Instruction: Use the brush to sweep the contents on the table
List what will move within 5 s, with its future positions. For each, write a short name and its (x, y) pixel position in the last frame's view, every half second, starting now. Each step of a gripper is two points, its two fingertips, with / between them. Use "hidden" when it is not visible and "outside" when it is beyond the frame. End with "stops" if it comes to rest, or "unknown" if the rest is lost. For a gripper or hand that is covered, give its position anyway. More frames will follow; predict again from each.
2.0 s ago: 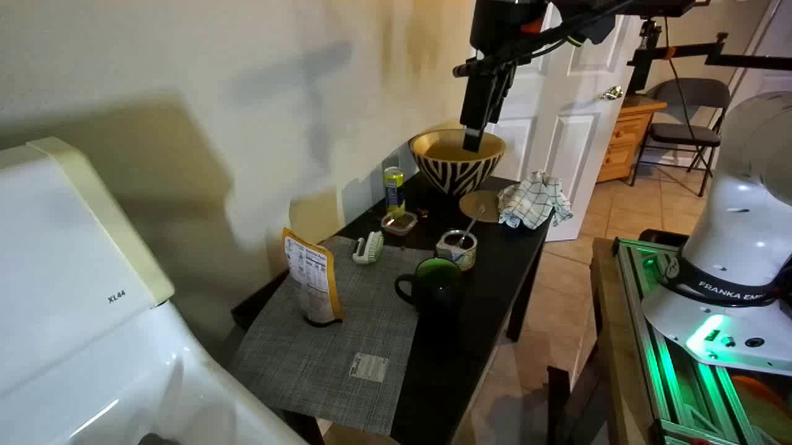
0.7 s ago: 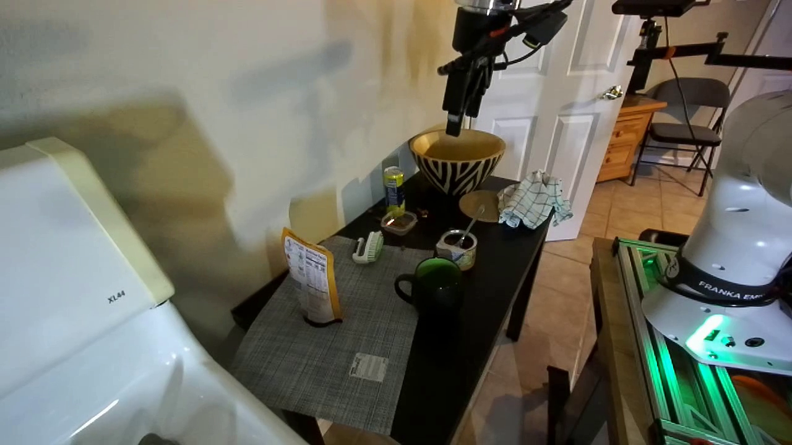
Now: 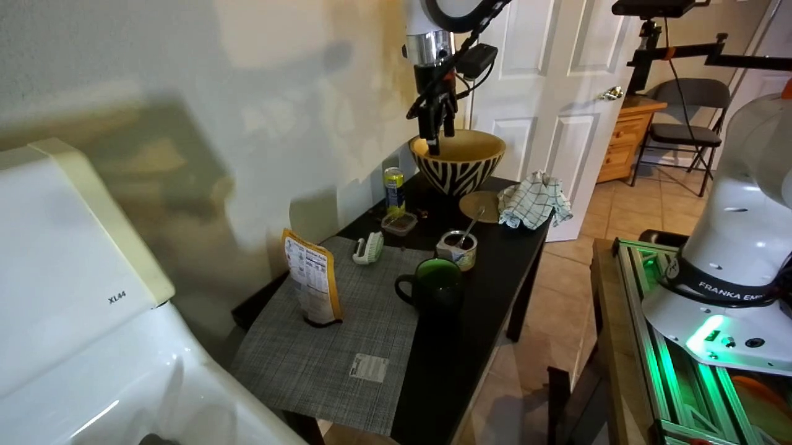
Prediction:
gripper: (449, 135)/(437, 153) (448, 141)/(430, 158) (429, 189)/(420, 210) (425, 189)/(416, 211) (380, 184)/(376, 207) (366, 214)/(363, 235) (366, 224)/(363, 244) (364, 234)/(362, 253) (368, 237)/(366, 255) (371, 237)/(370, 255) (380, 246)/(382, 263)

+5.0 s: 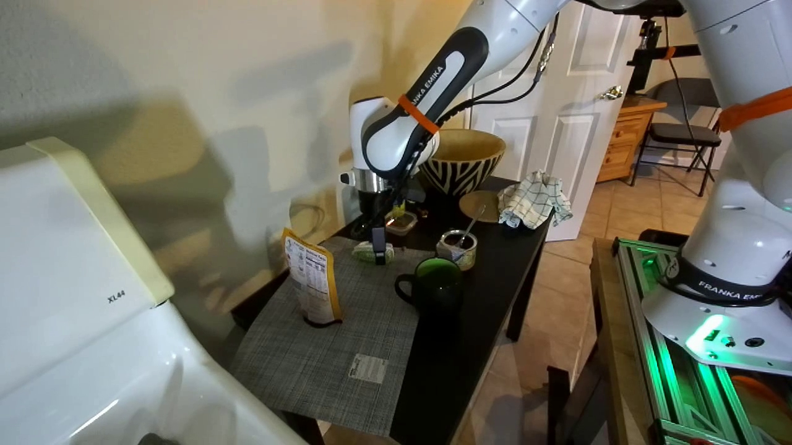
white and green scrub brush: (372, 251) (374, 253) (374, 253) (374, 253) (374, 253) (373, 254) (370, 256) (371, 254) (377, 247) (395, 230) (423, 210)
gripper: (380, 246)/(382, 263) (380, 243)/(381, 262) (394, 225)/(383, 243) (401, 225)/(384, 238) (405, 225)/(388, 237) (393, 237)/(378, 246) (389, 246)/(377, 254) (386, 247)/(379, 252) (386, 243)/(383, 247) (402, 217)/(399, 222) (427, 190)/(425, 197)

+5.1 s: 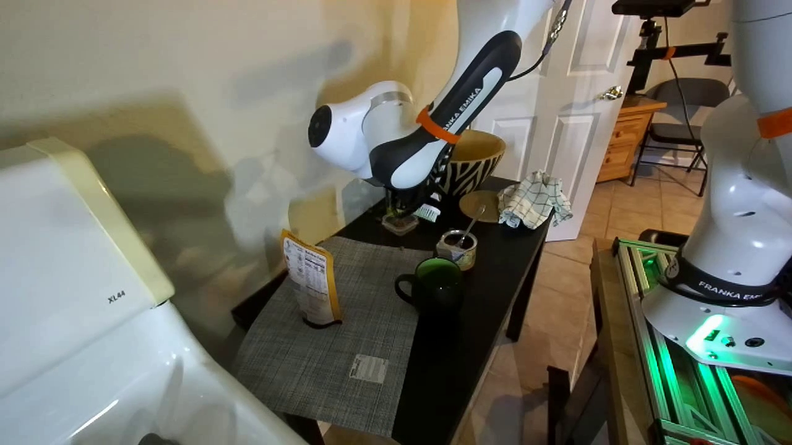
white and green scrub brush: (427, 208) (420, 214) (411, 220) (424, 226) (429, 226) (435, 220) (435, 222) (443, 218) stops
gripper: (429, 189)/(426, 195) (422, 201)/(419, 207) (417, 203)/(415, 209) (430, 208)/(428, 215) (437, 208)/(435, 215) (443, 201)/(441, 207) (439, 203)/(437, 212) (436, 201)/(432, 215) (411, 200)/(399, 228) (395, 196)/(374, 221) (403, 192)/(378, 213)

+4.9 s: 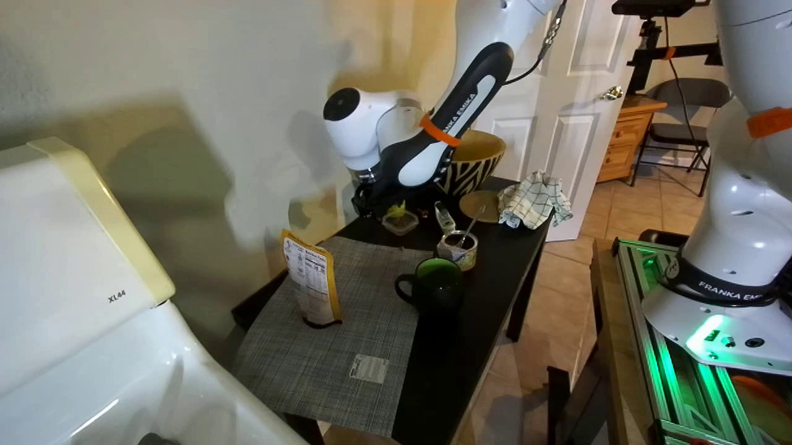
gripper: (399, 193)/(374, 215) (409, 188)/(385, 209) (444, 171)/(417, 187) (458, 182)/(429, 193) (456, 182)/(427, 193) (458, 182)/(430, 193) (458, 182)/(429, 193) (457, 181)/(429, 193) (458, 184)/(431, 195) (458, 191)/(433, 201) (453, 201)/(434, 208)

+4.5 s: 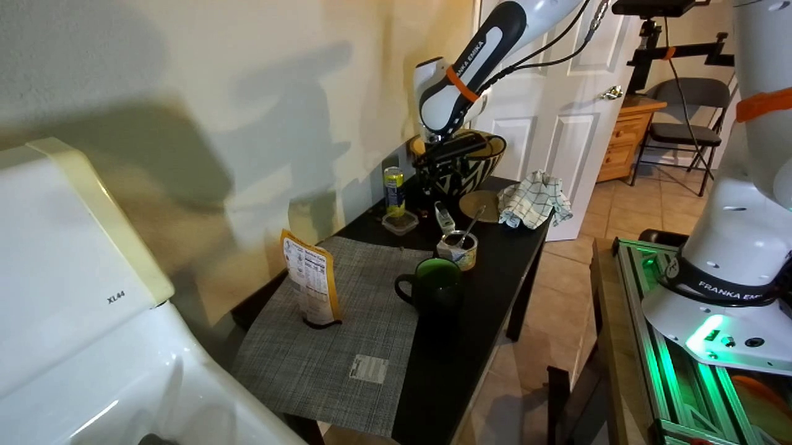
white and green scrub brush: (444, 218) (444, 218) (444, 218) (445, 218) (445, 218) (444, 210) (431, 211) (421, 213) (410, 214) stops
small clear plastic container: (400, 222) (400, 222) (400, 222) (400, 222) (400, 222) (400, 222) (398, 222) (393, 222) (386, 220) stops
gripper: (459, 190)/(433, 200) (453, 201)/(435, 208) (449, 202)/(433, 208) (445, 204)/(435, 208) (444, 204)/(437, 207) (445, 195)/(438, 197) (434, 199)/(427, 200) (427, 203)/(420, 204) (414, 199)/(406, 199) (415, 198)/(408, 198) (419, 195)/(412, 195)

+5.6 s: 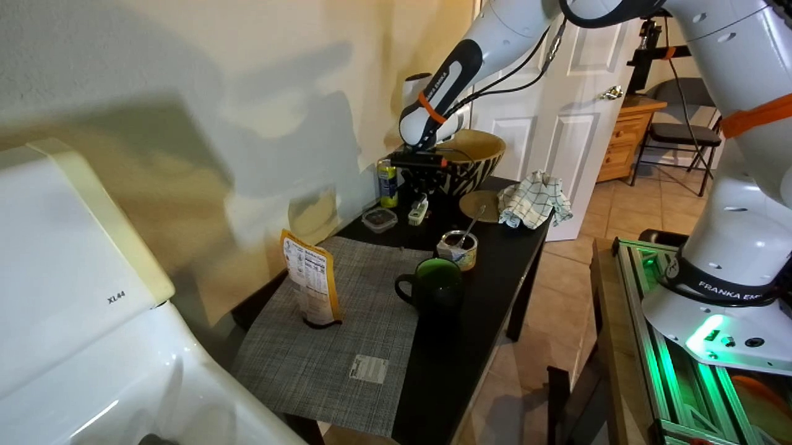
white and green scrub brush: (418, 210) (427, 213) (425, 212) (418, 208) (411, 205) (419, 208) (430, 215) (444, 218) (446, 214) (444, 209) (443, 204)
gripper: (429, 199)/(422, 198) (440, 205)/(432, 205) (440, 198)/(433, 197) (428, 190)/(421, 187) (426, 197)/(420, 194) (434, 200)/(427, 198) (445, 207)/(439, 206) (462, 215)/(456, 215) (460, 216)/(454, 215) (457, 207)/(451, 205) (459, 195)/(452, 194)

